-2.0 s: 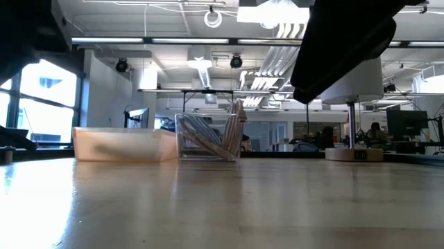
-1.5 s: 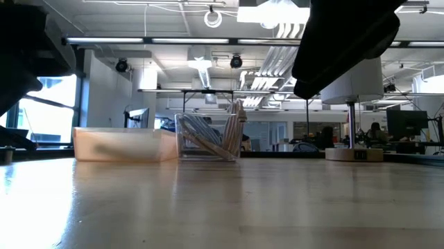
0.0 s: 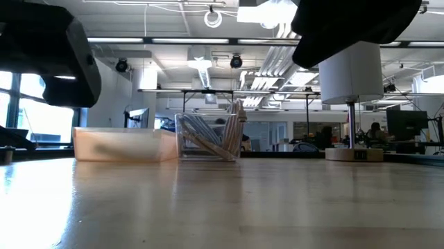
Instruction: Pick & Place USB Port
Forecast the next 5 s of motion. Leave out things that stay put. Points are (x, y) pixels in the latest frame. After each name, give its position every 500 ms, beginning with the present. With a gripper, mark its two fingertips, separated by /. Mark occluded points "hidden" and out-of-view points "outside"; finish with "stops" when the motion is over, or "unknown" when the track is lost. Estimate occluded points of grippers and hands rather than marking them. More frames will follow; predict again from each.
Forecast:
black bundled cable: hidden hidden hidden hidden (132, 63) (137, 116) (130, 151) stops
robot's left gripper: outside outside outside (115, 38)/(113, 39) (126, 60)/(125, 60) (135, 90)/(129, 90) (103, 102)/(95, 99) (23, 83)/(5, 68) outside outside outside
robot's right gripper: (303, 30)/(302, 59) (316, 23)/(311, 54) (316, 22)/(311, 53) (296, 37)/(292, 58) (272, 72)/(271, 79) (278, 101)/(276, 100) (264, 99)/(265, 97) (259, 98)/(261, 97) (262, 96)/(263, 95) (257, 91)/(259, 91) (257, 87)/(259, 88)

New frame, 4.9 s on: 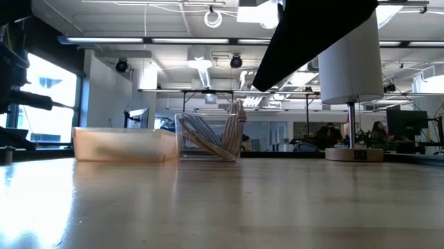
dark green bundled cable: hidden hidden hidden (132, 58) (133, 97) (134, 136) (135, 152) stops
robot's left gripper: outside outside (92, 51)/(89, 52) (127, 64)/(125, 64) (125, 108)/(122, 109) (117, 120)/(108, 121) (63, 92)/(50, 82) (0, 68)/outside outside outside outside
robot's right gripper: (258, 88)/(259, 89) (255, 86)/(257, 87) (255, 86)/(257, 87) (257, 84)/(258, 86) (260, 84)/(261, 86) (260, 85)/(261, 85) (259, 84)/(260, 85) (271, 110)/(271, 108) (262, 103)/(262, 101) (258, 90)/(258, 92) (259, 84)/(259, 87)

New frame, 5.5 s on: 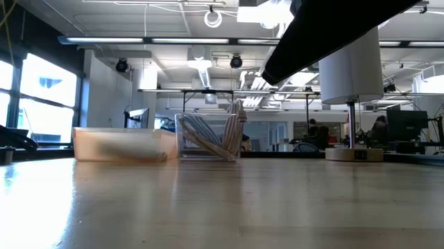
white coiled cable: hidden hidden (129, 42) (161, 58) (214, 60) (224, 72) (223, 87) (221, 102) (224, 108) (225, 113) (224, 115)
robot's left gripper: outside (25, 84)/(18, 86) (157, 8)/(156, 10) (198, 54)/(197, 55) (222, 53)/(222, 54) (217, 78)/(218, 78) (222, 76)/(222, 76) (221, 104)/(221, 104) (222, 107)/(223, 107) (226, 74)/(224, 72) (192, 4)/(192, 4)
robot's right gripper: (271, 73)/(267, 79) (259, 63)/(260, 68) (259, 14)/(265, 17) (264, 10)/(271, 12) (275, 25)/(280, 24) (277, 28)/(281, 27) (283, 34)/(286, 27) (293, 29)/(295, 23) (300, 40)/(301, 35) (301, 28)/(301, 23) outside

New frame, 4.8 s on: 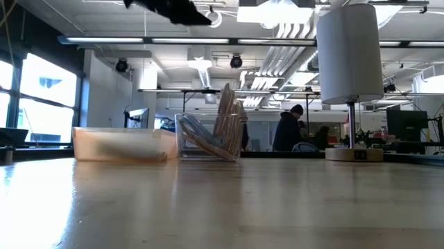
robot's left gripper: (212, 28)/(211, 28) outside outside outside (86, 10)/(86, 10) (89, 44)/(89, 44) (85, 40)/(85, 40) (88, 43)/(88, 43) (108, 59)/(108, 59) (118, 69)/(118, 69) (115, 68)/(115, 68)
robot's right gripper: outside outside outside (374, 13)/(374, 13) (374, 43)/(374, 43) (363, 65)/(363, 65) (345, 72)/(345, 72) (341, 74)/(341, 74) (340, 82)/(340, 82) stops

